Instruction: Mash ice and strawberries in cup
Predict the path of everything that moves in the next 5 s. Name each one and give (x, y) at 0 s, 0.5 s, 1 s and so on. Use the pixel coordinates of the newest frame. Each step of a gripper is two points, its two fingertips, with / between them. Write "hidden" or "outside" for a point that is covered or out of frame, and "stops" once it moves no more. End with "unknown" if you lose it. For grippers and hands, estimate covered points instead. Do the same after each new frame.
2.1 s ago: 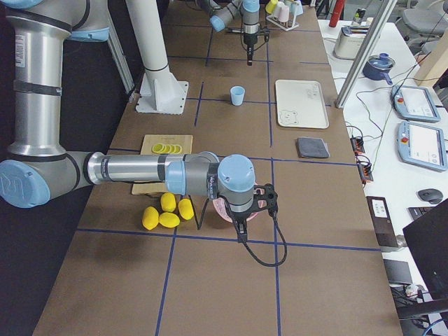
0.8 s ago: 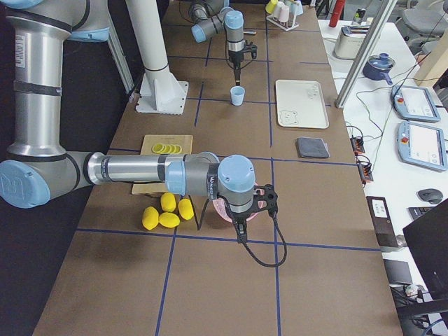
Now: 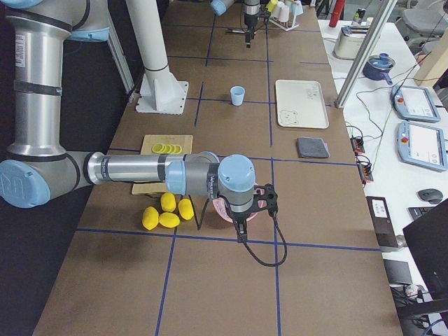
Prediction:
metal muddler with black tip: (242, 32) (242, 32) (242, 32) (242, 32) (242, 32) (242, 32) (242, 32) (242, 32) (246, 31) (251, 31) (256, 31)
robot's left gripper: (251, 41)/(248, 49) (260, 7)/(256, 13) outside (257, 1)/(255, 7) (254, 19)/(253, 25) (252, 26)/(250, 32) (250, 28)/(249, 34) (250, 30)/(248, 36) (249, 33)/(248, 36) (251, 34)/(251, 36) (265, 33)/(263, 35)

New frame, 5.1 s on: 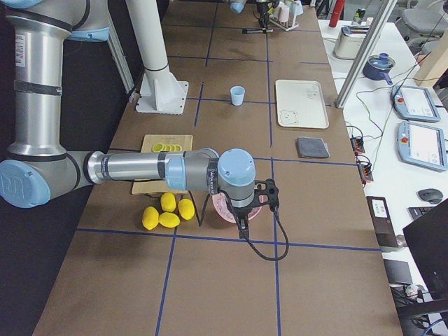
metal muddler with black tip: (257, 31) (256, 36) (254, 41) (252, 47) (244, 56) (239, 65) (237, 72) (235, 80) (237, 79) (240, 76) (245, 67)
robot's left gripper: (267, 33)/(265, 34) (278, 28)/(276, 29) (273, 30)/(269, 30) (258, 41)/(253, 42) (248, 47)/(243, 49) (242, 60)/(237, 62) (240, 67)/(235, 68) (238, 71)/(234, 73) (239, 73)/(234, 75) (243, 67)/(239, 69) (249, 59)/(244, 61)

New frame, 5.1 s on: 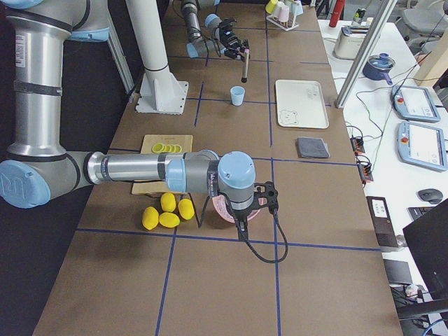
metal muddler with black tip: (246, 66) (250, 64) (254, 57) (255, 40) (252, 28) (247, 18) (245, 22) (243, 27) (242, 32) stops
robot's left gripper: (250, 58)/(245, 61) (258, 59)/(253, 63) (260, 63)/(256, 66) (261, 48)/(257, 51) (264, 24)/(262, 27) (255, 18)/(255, 21) (250, 24)/(250, 27) (250, 29)/(249, 31) (249, 27)/(249, 32) (252, 11)/(251, 18) outside

